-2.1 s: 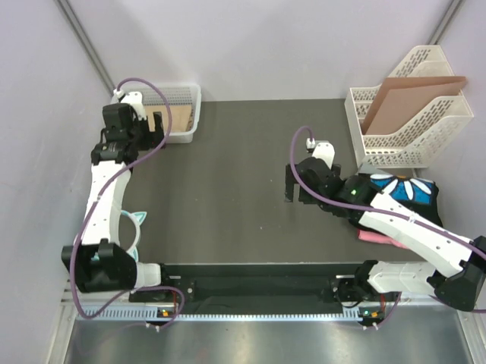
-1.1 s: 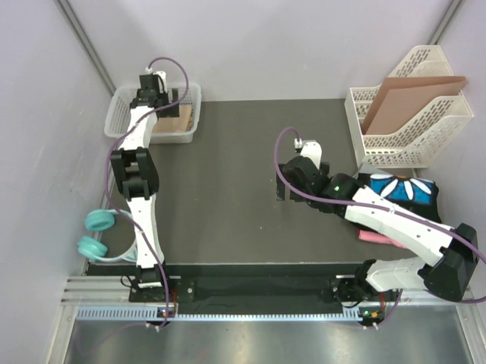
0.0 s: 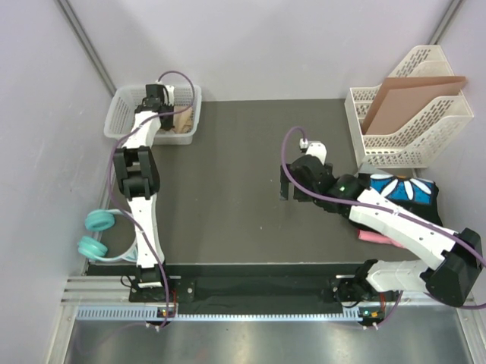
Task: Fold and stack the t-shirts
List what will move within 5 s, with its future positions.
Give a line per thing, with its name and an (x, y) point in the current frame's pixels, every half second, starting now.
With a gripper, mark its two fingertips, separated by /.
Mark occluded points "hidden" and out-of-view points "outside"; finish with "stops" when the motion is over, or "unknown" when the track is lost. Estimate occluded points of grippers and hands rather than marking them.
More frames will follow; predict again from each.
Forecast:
tan t-shirt: (167, 120) (180, 104) (227, 161) (256, 203) (256, 209) (256, 212) (256, 212) (256, 212) (252, 209) (252, 208) (264, 209)
robot's left gripper: (168, 127)/(168, 127) (149, 62)/(149, 62) (226, 169)/(226, 169) (266, 203)/(266, 203) (249, 198)/(250, 198) (251, 198)/(252, 198) (250, 198)/(251, 198) (244, 194)/(253, 199) (245, 189)/(255, 196) (239, 200)/(249, 207) (235, 199)/(245, 206)
robot's right gripper: (283, 189)/(312, 188) (288, 185)/(317, 184) (324, 157)/(355, 163) (322, 162)/(354, 167) (289, 193)/(318, 190) (267, 221)/(292, 216) (269, 216)/(274, 215) (275, 213)/(278, 213) (277, 213)/(280, 212) (280, 215)/(282, 215) (296, 218)/(296, 218)

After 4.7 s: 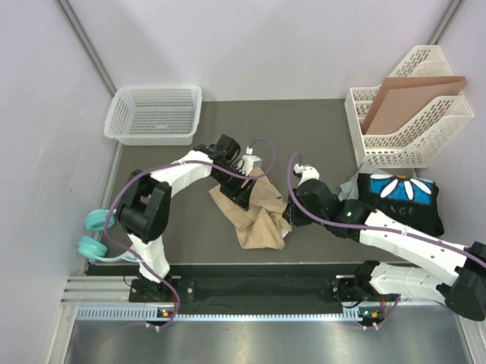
tan t-shirt: (254, 210) (274, 209) (293, 215) (302, 222) (301, 221) (301, 220) (300, 221) (271, 211) (259, 223) (257, 235) (255, 226)
robot's left gripper: (239, 202)/(248, 209) (231, 186)/(241, 193) (252, 207)/(260, 215) (265, 204)/(274, 213) (276, 221)/(286, 236) (278, 223)/(288, 240) (280, 226)/(280, 226) (197, 164)/(197, 164) (170, 202)/(170, 202) (162, 224)/(162, 224) (165, 195)/(171, 199)
robot's right gripper: (284, 214)/(286, 214) (313, 211)/(313, 211) (342, 208)/(343, 208) (336, 216)/(336, 216) (336, 215)/(336, 215) (334, 215)/(334, 215) (332, 214)/(333, 214) (332, 205)/(333, 205) (332, 200)/(333, 200) (334, 214)/(335, 214) (323, 197)/(326, 198)

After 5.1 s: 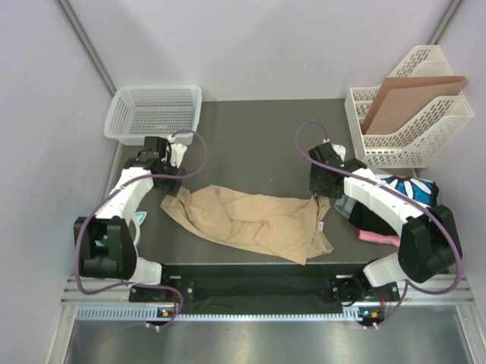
robot's left gripper: (157, 185)/(176, 193) (154, 170)/(179, 179) (203, 200)/(217, 218) (209, 213)/(221, 234) (216, 220)/(225, 241) (219, 227)/(225, 238) (222, 230)/(223, 233) (222, 231)/(222, 231) (222, 231)/(222, 231) (220, 230)/(220, 230) (218, 224)/(220, 227)
robot's right gripper: (314, 192)/(330, 195) (315, 183)/(341, 187) (299, 226)/(323, 228) (296, 246)/(318, 248) (293, 252)/(315, 255) (288, 261)/(308, 262) (279, 267)/(299, 266) (287, 270)/(307, 269) (289, 264)/(302, 264) (297, 261)/(297, 261) (298, 258)/(299, 258)

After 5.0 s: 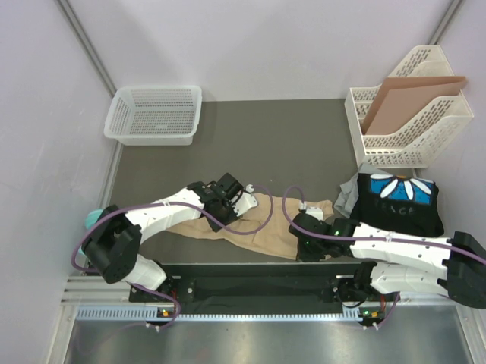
tan t-shirt: (253, 222) (253, 222) (254, 211) (257, 192) (262, 189) (256, 185) (266, 143) (269, 235) (257, 226) (249, 196) (249, 198)
robot's left gripper: (218, 223)/(221, 228) (220, 227)/(220, 227) (185, 151)/(185, 151) (104, 113)/(104, 113) (96, 128)/(96, 128) (139, 90)/(139, 90) (51, 116)/(51, 116) (83, 149)/(83, 149) (164, 167)/(164, 167) (157, 133)/(157, 133) (157, 140)/(157, 140)
robot's right gripper: (298, 258)/(299, 258) (298, 258)/(299, 258) (299, 207)/(299, 207) (381, 144)/(381, 144) (422, 137)/(422, 137) (364, 104)/(364, 104) (466, 133)/(466, 133) (470, 150)/(470, 150) (349, 126)/(349, 126) (337, 118)/(337, 118) (335, 127)/(335, 127)

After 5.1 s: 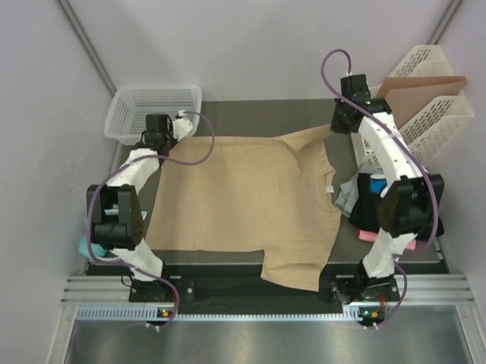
tan t-shirt: (249, 199) (249, 207) (249, 213) (249, 217) (249, 217) (249, 217) (250, 215) (250, 212) stops
robot's left gripper: (156, 145)/(156, 145) (153, 156)/(153, 156) (157, 184)/(157, 184) (147, 184)/(165, 201) (154, 161)/(173, 177) (160, 172)/(176, 186) (156, 162)/(172, 176) (156, 158)/(171, 172) (154, 157)/(170, 171) (155, 156)/(171, 171) (162, 171)/(178, 186)
robot's right gripper: (335, 131)/(336, 131) (332, 156)/(332, 156) (334, 184)/(334, 184) (319, 182)/(343, 184) (310, 172)/(330, 173) (312, 171)/(330, 173) (317, 168)/(329, 170) (320, 158)/(340, 162) (313, 148)/(339, 151) (285, 204)/(305, 200) (284, 207)/(294, 205)

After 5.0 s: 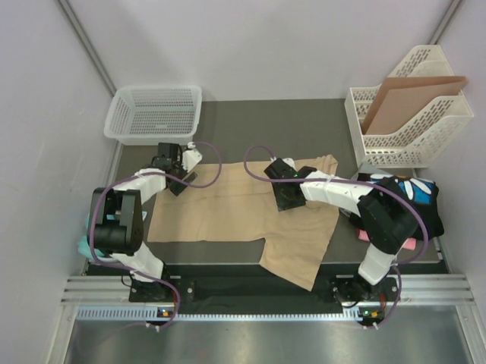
robot's left gripper: (162, 173)/(178, 188) (161, 174)/(177, 189) (161, 178)/(176, 192) (161, 178)/(176, 193) (160, 178)/(175, 193) (160, 179)/(174, 194) (158, 161)/(172, 175) (144, 170)/(161, 184) (149, 189)/(167, 207) (151, 218)/(167, 236) (151, 213)/(168, 230)
robot's right gripper: (284, 208)/(294, 205) (286, 206)/(295, 203) (291, 203)/(296, 202) (295, 201)/(296, 201) (287, 205)/(304, 202) (302, 172)/(317, 174) (300, 171)/(314, 174) (302, 166)/(319, 168) (292, 183)/(314, 181) (299, 260)/(321, 258) (302, 278)/(322, 279)

